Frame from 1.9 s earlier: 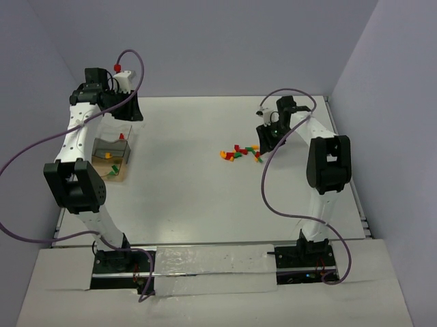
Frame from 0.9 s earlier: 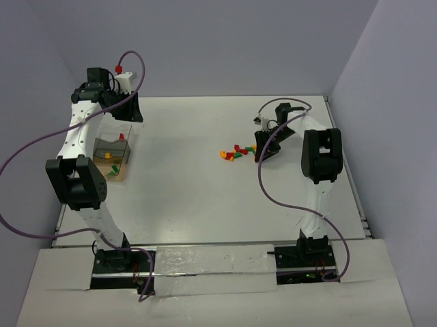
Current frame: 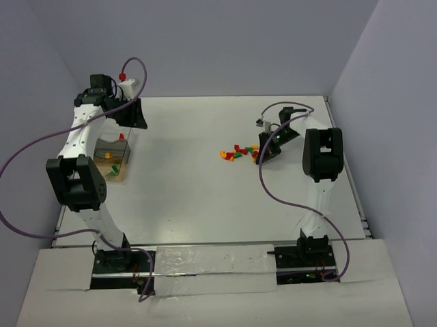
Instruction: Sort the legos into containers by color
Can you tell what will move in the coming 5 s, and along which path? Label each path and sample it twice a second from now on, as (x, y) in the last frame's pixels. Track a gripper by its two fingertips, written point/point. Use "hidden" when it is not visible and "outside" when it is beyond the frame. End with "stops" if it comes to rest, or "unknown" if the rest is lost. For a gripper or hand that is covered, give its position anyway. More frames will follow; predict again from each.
green lego brick: (252, 152) (229, 142) (213, 145) (207, 142) (205, 140) (204, 140) (197, 143) hidden hidden (108, 168) (112, 173)
red lego brick: (256, 153) (235, 142) (218, 144) (212, 141) (210, 138) (209, 138) (208, 136) (209, 137) (209, 139) (209, 139) (205, 135)
small red lego brick: (254, 156) (234, 146) (218, 149) (211, 146) (209, 142) (208, 142) (208, 140) (209, 141) (209, 143) (208, 143) (203, 140)
yellow lego brick: (254, 159) (234, 150) (218, 153) (212, 149) (210, 145) (209, 145) (208, 144) (209, 144) (209, 146) (209, 146) (203, 144)
small green lego brick: (257, 161) (237, 151) (221, 153) (215, 150) (213, 146) (212, 145) (212, 144) (213, 145) (213, 146) (212, 147) (207, 144)
robot's left gripper: (141, 126)/(147, 126) (167, 131)/(173, 131) (191, 134)/(196, 132) (199, 137)/(204, 135) (202, 138)/(206, 137) (204, 138)/(205, 137) (202, 139)/(202, 139) (149, 133)/(150, 133) (109, 155)/(111, 155) (103, 167)/(108, 166) (121, 147)/(126, 145)
robot's right gripper: (257, 163)/(257, 163) (241, 154)/(241, 154) (223, 156)/(223, 156) (217, 153)/(217, 153) (214, 149)/(214, 149) (214, 148)/(214, 148) (212, 145)/(212, 145) (215, 148)/(215, 148) (216, 148)/(216, 148) (214, 149)/(214, 149) (210, 149)/(210, 149)

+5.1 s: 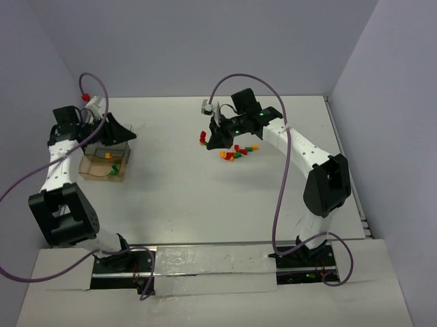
red lego brick: (203, 134) (199, 131) (198, 133) (196, 133) (195, 134) (195, 134) (195, 134) (191, 134) (155, 131) (119, 127) (116, 129)
robot's left gripper: (132, 136)/(137, 135) (173, 115)/(176, 115) (184, 126)/(188, 123) (188, 129)/(192, 127) (193, 129)/(196, 127) (195, 131)/(197, 130) (196, 130)/(196, 130) (197, 130)/(197, 129) (162, 122)/(162, 122) (114, 124)/(116, 123) (115, 127)/(116, 126)

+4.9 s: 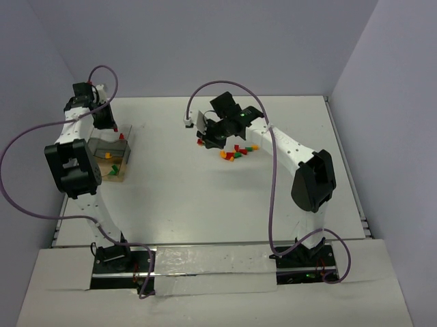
red lego brick: (115, 128) (117, 137) (117, 137) hidden hidden hidden hidden hidden hidden hidden hidden
small red lego brick: (199, 142) (198, 138) (193, 132) (190, 133) (189, 131) (190, 131) hidden hidden hidden hidden hidden
yellow lego brick: (201, 144) (199, 140) (194, 135) (191, 136) (191, 134) (191, 134) hidden hidden hidden hidden hidden
small green lego brick: (204, 144) (203, 140) (197, 135) (195, 136) hidden hidden hidden hidden hidden hidden hidden
robot's left gripper: (115, 127)/(116, 126) (118, 125)/(127, 122) (177, 122)/(181, 119) (187, 126)/(190, 123) (187, 129)/(191, 126) (189, 130)/(192, 129) (191, 130)/(191, 130) (191, 130)/(192, 130) (190, 129)/(191, 129) stops
robot's right gripper: (207, 146)/(207, 146) (205, 142)/(205, 142) (200, 138)/(200, 138) (197, 138)/(197, 138) (197, 137)/(197, 137) (196, 136)/(196, 136) (197, 136)/(197, 136) (197, 136)/(197, 136) (197, 135)/(197, 135) (197, 132)/(197, 132) (198, 131)/(198, 131)

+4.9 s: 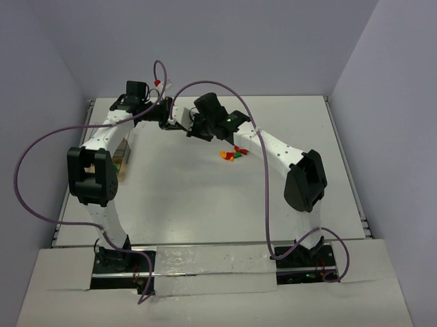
small green lego brick: hidden hidden hidden hidden hidden hidden (201, 133) (204, 145) hidden hidden (206, 154)
robot's left gripper: (190, 127)/(191, 127) (190, 126)/(190, 125) (189, 131)/(189, 131) (190, 129)/(190, 129) (189, 131)/(189, 130) (187, 129)/(188, 129) (184, 132)/(184, 132) (176, 133)/(176, 132) stops
robot's right gripper: (198, 132)/(198, 132) (197, 130)/(197, 130) (197, 136)/(197, 136) (197, 135)/(197, 135) (197, 136)/(197, 136) (197, 133)/(197, 133) (202, 138)/(202, 138) (207, 145)/(207, 145) (210, 162)/(212, 158) (206, 161)/(210, 152) (202, 140)/(204, 133)

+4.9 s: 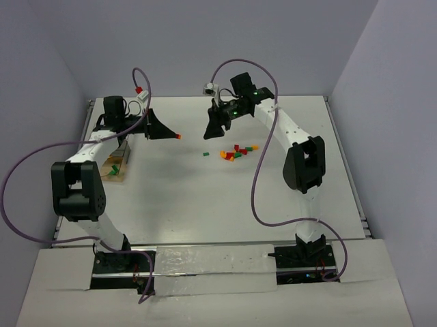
small red lego brick: (177, 136) (183, 136) (188, 136) (190, 135) (190, 134) (191, 133) (193, 134) hidden hidden hidden hidden
yellow lego brick: (180, 137) (186, 137) (191, 136) (192, 136) hidden hidden (195, 132) stops
robot's left gripper: (176, 134)/(176, 134) (184, 134)/(185, 134) (188, 134)/(188, 134) (189, 133)/(189, 134) (190, 132)/(190, 132) (191, 132)/(191, 132) (193, 133)/(194, 133) (140, 114)/(141, 113) (111, 125)/(112, 125) (112, 131)/(113, 131) (111, 127)/(119, 125)
robot's right gripper: (203, 138)/(206, 130) (196, 139)/(197, 135) (193, 139)/(193, 135) (192, 139)/(192, 136) (192, 137)/(192, 136) (192, 136)/(193, 135) (193, 134)/(193, 133) (195, 135)/(196, 134) stops

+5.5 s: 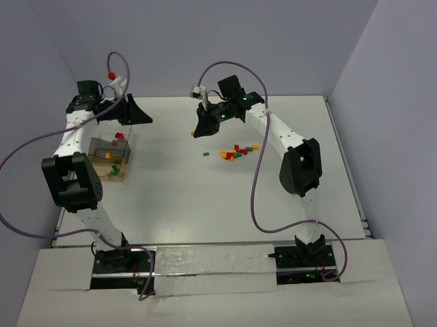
yellow lego brick: (193, 134) (187, 134) (184, 134) (184, 134) (160, 131) (122, 136) (107, 148) (117, 151) hidden hidden hidden
robot's left gripper: (148, 120)/(152, 120) (176, 125)/(178, 127) (184, 127)/(184, 129) (184, 130)/(184, 131) (168, 126)/(168, 126) (110, 137)/(111, 137) (106, 148)/(107, 148) (106, 145)/(113, 144) (172, 141)/(177, 143) (197, 152)/(202, 155) (208, 150)/(213, 153)
robot's right gripper: (193, 136)/(194, 135) (186, 138)/(186, 137) (183, 135)/(183, 134) (184, 135)/(184, 134) (188, 138)/(191, 129) (203, 137)/(210, 124) (205, 136)/(212, 123) (206, 137)/(215, 124) (245, 141)/(258, 132) (259, 149)/(275, 142) (260, 148)/(276, 139)

